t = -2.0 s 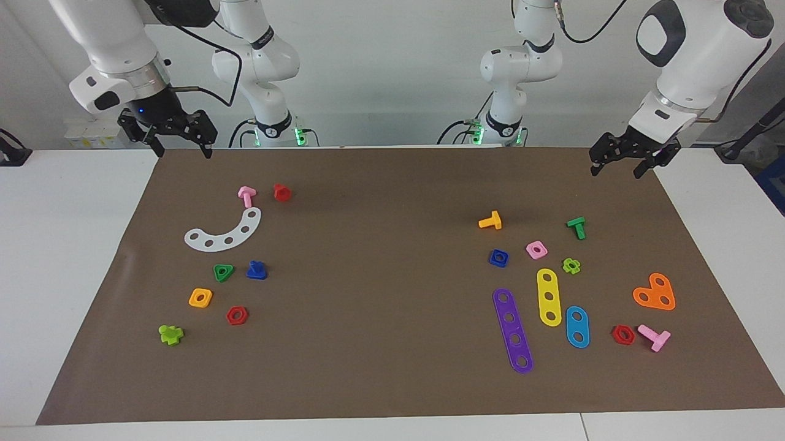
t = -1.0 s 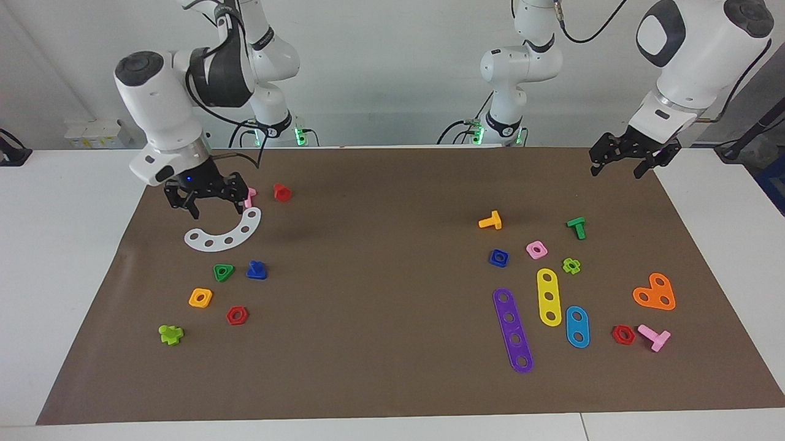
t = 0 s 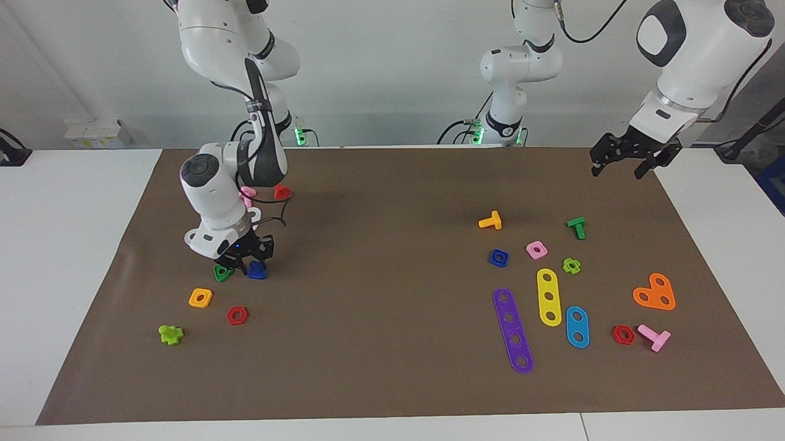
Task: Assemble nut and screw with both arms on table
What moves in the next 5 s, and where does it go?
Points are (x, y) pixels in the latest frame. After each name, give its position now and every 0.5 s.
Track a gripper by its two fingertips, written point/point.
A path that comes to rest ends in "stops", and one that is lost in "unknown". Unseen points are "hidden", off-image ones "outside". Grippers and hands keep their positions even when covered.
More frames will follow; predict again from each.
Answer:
blue triangular-head screw: (256, 271) (256, 271) (254, 271) (306, 262) (383, 265) (412, 271) (417, 274) stops
robot's left gripper: (598, 172)/(638, 174) (598, 172)/(638, 174) (598, 172)/(639, 174) (594, 176)/(636, 178) (561, 207)/(601, 210) (536, 233)/(573, 236) (511, 243)/(547, 248) (494, 257)/(525, 264) (488, 255)/(515, 265) (490, 255)/(512, 263) (494, 257)/(509, 263)
robot's right gripper: (245, 272)/(263, 267) (248, 270)/(260, 266) (250, 270)/(257, 267) (286, 260)/(294, 259) (386, 264)/(394, 264) (414, 270)/(421, 270) (412, 271)/(426, 270) (361, 252)/(398, 254) (225, 214)/(267, 215) (164, 181)/(204, 182) (151, 166)/(194, 168)

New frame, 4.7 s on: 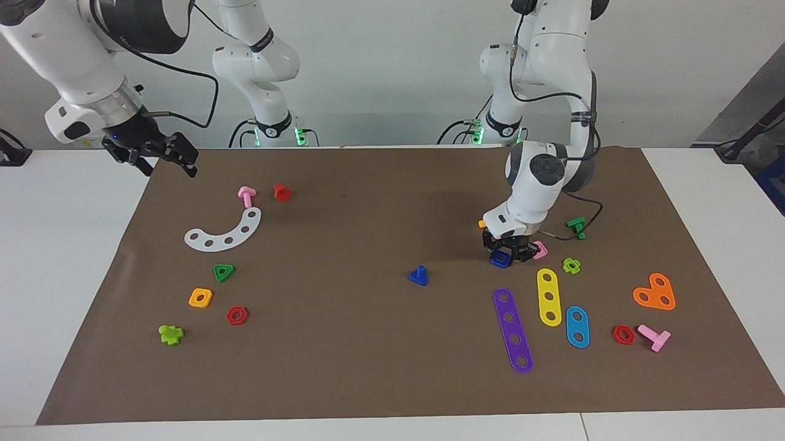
blue square nut: (500, 258) (502, 261) (484, 260) (458, 256) (426, 261) (422, 266) (421, 270) stops
robot's left gripper: (493, 256)/(510, 263) (494, 258)/(510, 264) (474, 259)/(491, 262) (434, 256)/(452, 257) (412, 262)/(430, 263) (413, 266)/(430, 267) (415, 269)/(432, 270) (415, 270)/(432, 271) (410, 270)/(440, 272) (453, 284)/(488, 283) (571, 281)/(609, 283)
robot's right gripper: (151, 173)/(192, 174) (150, 164)/(194, 166) (150, 156)/(196, 158) (152, 156)/(198, 157) (152, 156)/(198, 157) (156, 156)/(201, 157) stops

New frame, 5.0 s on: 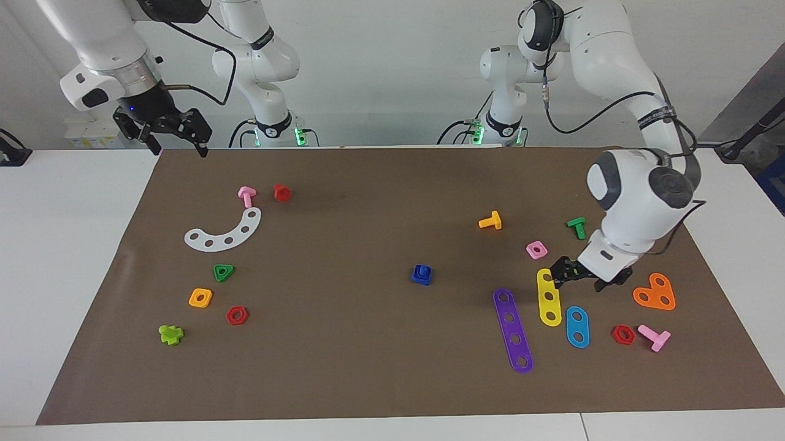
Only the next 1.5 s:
robot's left gripper: (576, 278)/(614, 280) (595, 220)/(633, 222) (611, 168)/(653, 169) (611, 163)/(654, 164)

